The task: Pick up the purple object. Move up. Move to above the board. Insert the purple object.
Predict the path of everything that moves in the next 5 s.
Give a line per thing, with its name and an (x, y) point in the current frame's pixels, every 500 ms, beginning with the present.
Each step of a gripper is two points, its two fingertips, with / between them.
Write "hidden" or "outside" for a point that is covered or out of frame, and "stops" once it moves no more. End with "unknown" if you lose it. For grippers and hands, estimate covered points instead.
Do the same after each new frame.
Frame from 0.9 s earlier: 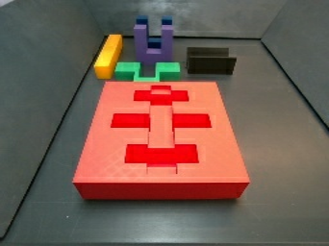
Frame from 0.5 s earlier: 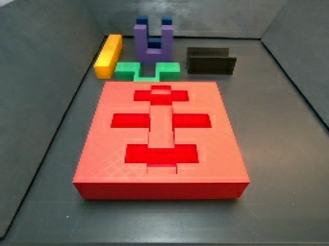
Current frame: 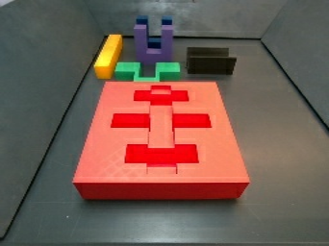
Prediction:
purple U-shaped block: (154, 45) (154, 45) (154, 45) (154, 45) (154, 45) (154, 45) (154, 45) (155, 44) (155, 43) (156, 37) (157, 29)
gripper: (193, 0)/outside (200, 11)/(167, 11) (193, 23)/(161, 23) (187, 26)/(155, 26) (186, 32)/(155, 31) (185, 37)/(155, 37) (185, 38)/(154, 38) (176, 39)/(162, 39) (175, 37)/(162, 37) (175, 36)/(162, 36) (177, 38)/(163, 38)

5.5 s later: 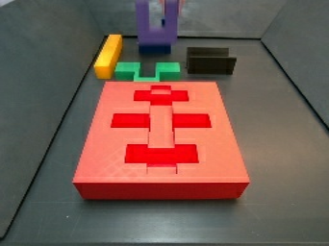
purple U-shaped block: (157, 22) hidden hidden hidden (130, 3) (149, 31) (158, 63) (163, 95) (169, 126) (169, 125) (163, 130)
gripper: (178, 10)/(163, 11) outside outside outside outside (199, 11)/(164, 10) (221, 81)/(188, 81) (219, 106)/(187, 106) (213, 119)/(183, 119) (212, 118)/(182, 118) (206, 124)/(177, 124)

